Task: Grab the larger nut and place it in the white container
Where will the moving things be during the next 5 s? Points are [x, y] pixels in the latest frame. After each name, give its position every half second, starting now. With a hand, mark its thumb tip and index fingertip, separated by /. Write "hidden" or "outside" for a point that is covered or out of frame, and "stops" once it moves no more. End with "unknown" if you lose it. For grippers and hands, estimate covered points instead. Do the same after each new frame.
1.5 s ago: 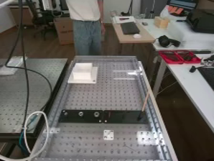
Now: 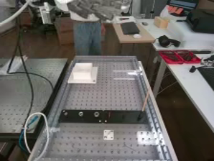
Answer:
five-fingered robot hand: [102, 10]/[127, 6] [94, 34]/[116, 31] [86, 58]/[105, 56] [78, 81]/[94, 80] [76, 90]/[90, 90] [75, 99]/[86, 100] [75, 104]/[85, 103] [76, 107]/[86, 105] [77, 109]/[86, 108] [78, 111]/[86, 110] [77, 112]/[85, 111]
human hand, black glove on the left: outside outside outside [81, 18]/[87, 18] [81, 24]/[87, 24] [81, 29]/[86, 29] [80, 31]/[86, 31] [81, 33]/[86, 33] [81, 34]/[87, 35] stops
human hand, bare with wristwatch on the right: [102, 32]/[103, 36] [102, 33]/[103, 36] [101, 33]/[102, 36] [101, 33]/[102, 36] [100, 33]/[101, 36] [98, 31]/[99, 35] [96, 29]/[98, 33] stops

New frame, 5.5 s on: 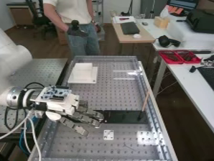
five-fingered robot hand: [78, 113]/[85, 112] [78, 113]/[85, 113] [78, 114]/[85, 113] [78, 114]/[85, 113] [78, 114]/[84, 113] [78, 114]/[85, 113] [78, 114]/[84, 113] [78, 114]/[84, 113] [78, 114]/[84, 113] [79, 109]/[86, 108] [79, 93]/[85, 91]
human hand, black glove on the left: [81, 35]/[86, 36] [81, 35]/[86, 36] [81, 35]/[86, 36] [81, 35]/[86, 36] [81, 35]/[86, 36] [81, 36]/[86, 37] [81, 36]/[86, 37] [81, 36]/[87, 37] [81, 36]/[87, 37] [83, 32]/[88, 33] [81, 24]/[86, 24]

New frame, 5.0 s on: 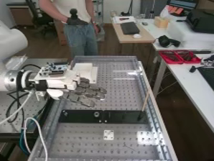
five-fingered robot hand: [79, 93]/[85, 91] [80, 79]/[86, 78] [81, 65]/[86, 64] [82, 63]/[87, 62] [82, 64]/[87, 63] [82, 67]/[89, 66] [82, 67]/[94, 63] [82, 64]/[98, 56] [80, 61]/[98, 51] [82, 57]/[106, 45] [89, 52]/[119, 39]
human hand, black glove on the left: [81, 24]/[86, 24] [82, 21]/[87, 21] [84, 18]/[88, 17] [83, 19]/[88, 19] [83, 21]/[88, 21] [83, 22]/[88, 21] [83, 19]/[89, 18] [84, 13]/[91, 12] [85, 7]/[92, 5] outside outside
human hand, bare with wristwatch on the right: [95, 30]/[97, 34] [94, 30]/[96, 33] [93, 29]/[96, 32] [93, 29]/[95, 31] [93, 28]/[95, 31] [92, 27]/[95, 30] [93, 27]/[96, 30] [100, 28]/[103, 31] [116, 28]/[121, 29] [122, 28]/[129, 28] [122, 28]/[129, 28]

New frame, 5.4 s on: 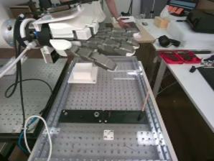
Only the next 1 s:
human hand, bare with wristwatch on the right: [122, 28]/[128, 27] [114, 28]/[119, 29] [108, 28]/[111, 30]

